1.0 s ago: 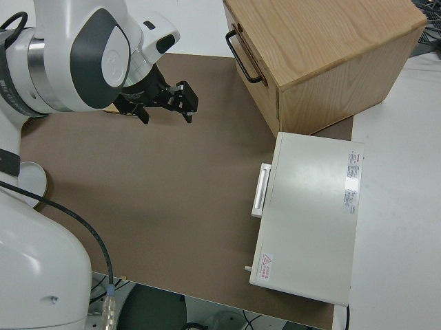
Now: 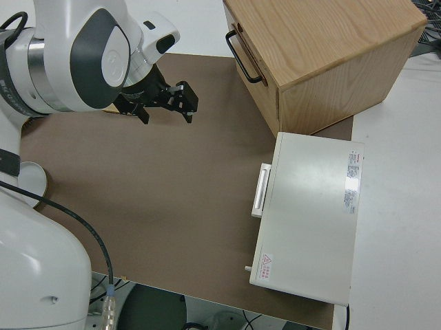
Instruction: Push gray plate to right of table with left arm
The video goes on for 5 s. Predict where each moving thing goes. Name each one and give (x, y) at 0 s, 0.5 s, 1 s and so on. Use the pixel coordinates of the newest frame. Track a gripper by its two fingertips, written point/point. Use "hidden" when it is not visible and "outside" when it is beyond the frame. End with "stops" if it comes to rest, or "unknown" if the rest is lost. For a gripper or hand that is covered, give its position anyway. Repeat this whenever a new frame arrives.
gray plate: (24, 186) (24, 186) (24, 186) (24, 186) (24, 186) (24, 186) (24, 186) (26, 186) (28, 186) (47, 188) (72, 194)
left gripper: outside outside outside (3, 183)/(1, 194) (3, 184)/(2, 193) (4, 186)/(4, 191) (4, 187)/(4, 190) (6, 187)/(6, 190) (8, 186)/(8, 189) (27, 189)/(26, 192) (51, 195)/(50, 198)

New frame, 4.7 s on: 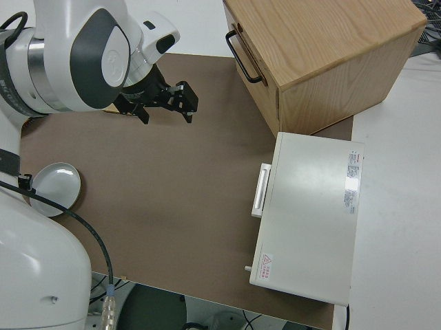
gray plate: (55, 190) (80, 196) (99, 199) (116, 201) (133, 204) (136, 204) (139, 204) stops
left gripper: (35, 190)/(34, 194) (59, 197)/(58, 200) (78, 200)/(77, 204) (94, 203)/(93, 206) (110, 206)/(109, 209) (116, 204)/(107, 209) (121, 203)/(105, 209) (125, 201)/(104, 209) outside outside outside

